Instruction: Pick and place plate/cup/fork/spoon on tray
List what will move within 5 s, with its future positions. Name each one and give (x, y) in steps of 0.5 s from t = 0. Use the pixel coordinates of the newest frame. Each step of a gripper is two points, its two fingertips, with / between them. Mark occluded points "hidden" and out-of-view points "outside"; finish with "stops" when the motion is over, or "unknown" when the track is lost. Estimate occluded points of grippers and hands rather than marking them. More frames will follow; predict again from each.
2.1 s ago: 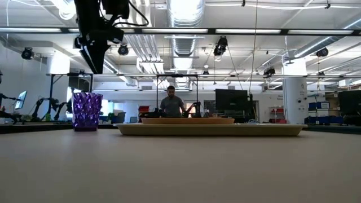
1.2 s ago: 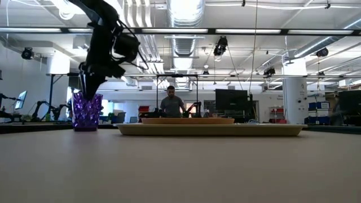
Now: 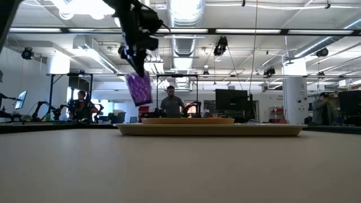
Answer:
purple textured cup: (140, 89) (151, 106) (154, 110) (156, 111) (157, 111) (157, 111) (157, 111) (157, 111) (157, 111) (151, 111) (144, 110)
beige tray: (210, 129) (210, 129) (210, 129) (210, 129) (210, 129) (210, 129) (210, 129) (210, 129) (210, 129) (207, 130) (202, 130)
robot's left gripper: (142, 73)/(142, 73) (156, 92)/(156, 92) (158, 99)/(158, 99) (161, 97)/(162, 97) (158, 87)/(160, 86) (139, 37)/(141, 36) (117, 24)/(120, 22) (111, 64)/(111, 63) (124, 93)/(124, 93) (135, 115)/(135, 115) (132, 118)/(132, 118)
robot's right gripper: outside outside outside outside outside (234, 45)/(235, 45) (251, 95)/(252, 95) (225, 3)/(225, 3) outside stops

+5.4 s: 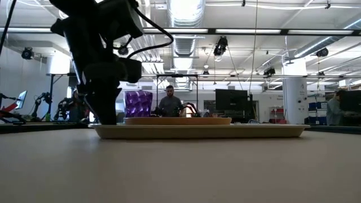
orange plate: (178, 123) (175, 123) (175, 123) (175, 123) (175, 123) (175, 123) (171, 123) stops
metal fork: (236, 125) (235, 125) (235, 125) (235, 125) (235, 125) (241, 125) (245, 125) stops
robot's left gripper: (120, 117)/(120, 117) (145, 54)/(145, 54) (119, 2)/(119, 2) (112, 4)/(112, 4) (114, 6)/(114, 6) (113, 5)/(113, 5) (113, 4)/(113, 4) (114, 3)/(114, 3) (114, 4)/(114, 4) (115, 6)/(115, 6) (117, 8)/(117, 8)
robot's right gripper: outside (229, 1)/(229, 1) (212, 79)/(212, 79) (184, 108)/(185, 108) (191, 119)/(191, 119) (202, 129)/(203, 129) (204, 130)/(204, 130) (213, 82)/(213, 82) (247, 108)/(247, 108) (265, 125)/(265, 125) (257, 120)/(257, 120)

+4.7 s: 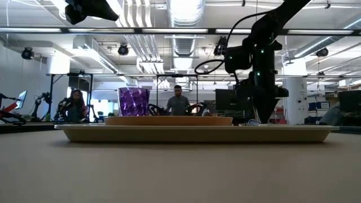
orange plate: (169, 123) (169, 123) (169, 123) (175, 123) (182, 123) (183, 123) (183, 123) (183, 123) (174, 123) (171, 123) (171, 123)
robot's left gripper: (116, 7)/(116, 7) (117, 8)/(117, 8) (117, 8)/(117, 8) (117, 8)/(117, 8) (117, 8)/(117, 8) (117, 8)/(117, 8) (117, 8)/(117, 8) (117, 8)/(117, 8) (117, 8)/(117, 8) (116, 9)/(116, 9) (115, 19)/(115, 19)
robot's right gripper: (263, 123)/(263, 123) (229, 106)/(229, 106) (206, 105)/(206, 105) (219, 123)/(219, 123) (207, 107)/(208, 107) (201, 99)/(201, 99) (208, 114)/(208, 114) (210, 122)/(210, 122) (207, 125)/(208, 125) (194, 105)/(195, 105) (211, 88)/(211, 88)

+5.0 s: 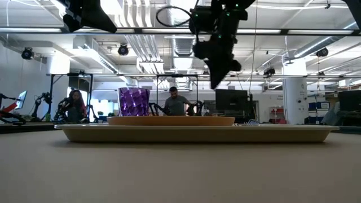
robot's right gripper: (211, 88)/(211, 88) (252, 105)/(252, 105) (267, 124)/(267, 124) (273, 125)/(273, 125) (283, 134)/(283, 134) (265, 131)/(266, 131) (268, 127)/(269, 127) (285, 119)/(286, 119) (287, 124)/(287, 124) (281, 124)/(281, 124) (279, 130)/(279, 130)

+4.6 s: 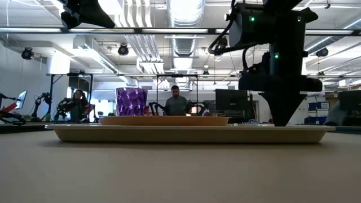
purple textured cup: (131, 109) (131, 109) (131, 109) (131, 109) (131, 109) (131, 109) (131, 109) (133, 109) (139, 109) stops
beige tray: (190, 133) (190, 133) (190, 133) (190, 133) (190, 133) (190, 133) (190, 133) (193, 133) (207, 134) (210, 134) (212, 134)
orange plate: (164, 123) (164, 123) (164, 123) (164, 123) (164, 123) (164, 123) (164, 123) (167, 123) (178, 123) (180, 123) (182, 123)
metal fork: (243, 126) (243, 126) (243, 126) (243, 126) (243, 126) (243, 126) (243, 126) (245, 126) (254, 126) (256, 126) (257, 126)
robot's left gripper: (113, 15)/(113, 15) (112, 15)/(112, 15) (113, 15)/(113, 15) (113, 15)/(113, 15) (107, 23)/(107, 23) (78, 75)/(78, 75) (77, 113)/(77, 113) (88, 129)/(88, 129) (97, 124)/(97, 124) (98, 116)/(98, 116) (109, 74)/(109, 74)
robot's right gripper: (279, 125)/(279, 125) (277, 129)/(277, 129) (274, 126)/(274, 126) (279, 121)/(279, 121) (275, 119)/(275, 119) (211, 19)/(212, 19) outside outside outside (214, 20)/(214, 20) (205, 53)/(205, 53)

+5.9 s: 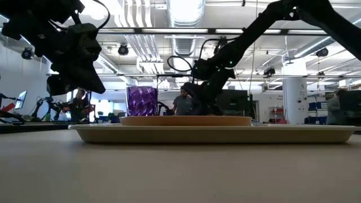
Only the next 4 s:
robot's left gripper: (106, 75)/(106, 75) (107, 74)/(107, 74) (107, 74)/(107, 74) (107, 74)/(107, 74) (107, 74)/(107, 74) (107, 73)/(107, 73) (117, 28)/(117, 28) (108, 12)/(108, 12) outside
robot's right gripper: (190, 122)/(190, 122) (198, 123)/(198, 123) (207, 131)/(208, 131) (207, 134)/(207, 134) (205, 133)/(205, 133) (199, 95)/(199, 95) (199, 50)/(199, 50) (201, 21)/(201, 22) outside

